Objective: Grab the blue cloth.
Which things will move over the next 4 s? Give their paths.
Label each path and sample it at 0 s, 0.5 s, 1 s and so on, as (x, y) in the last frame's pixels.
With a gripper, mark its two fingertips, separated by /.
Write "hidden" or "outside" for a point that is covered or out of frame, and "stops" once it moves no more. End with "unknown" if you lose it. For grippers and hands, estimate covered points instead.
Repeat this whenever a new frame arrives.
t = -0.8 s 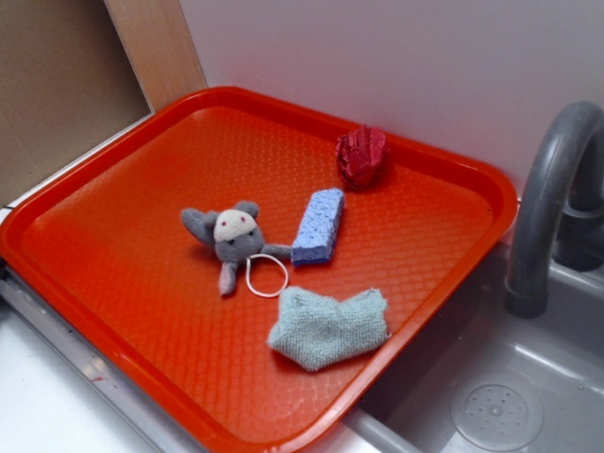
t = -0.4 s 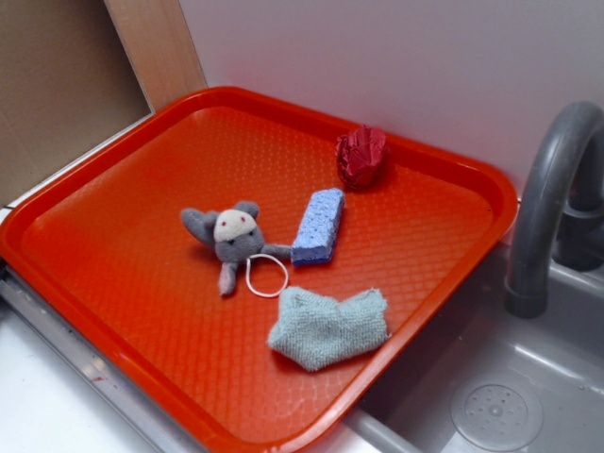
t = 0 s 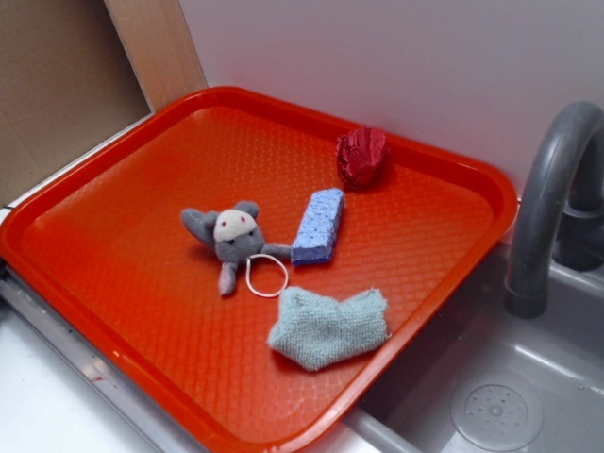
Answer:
light blue cloth: (327, 327) (327, 327) (327, 327) (327, 327) (327, 327) (327, 327) (326, 329) (280, 215) (161, 76)
robot's right gripper: outside outside (130, 72)/(104, 119) (229, 185)/(198, 245) (277, 252)/(251, 321) (329, 296)/(309, 366) (326, 325)/(310, 373) (284, 227)/(284, 247) (191, 82)/(198, 89)

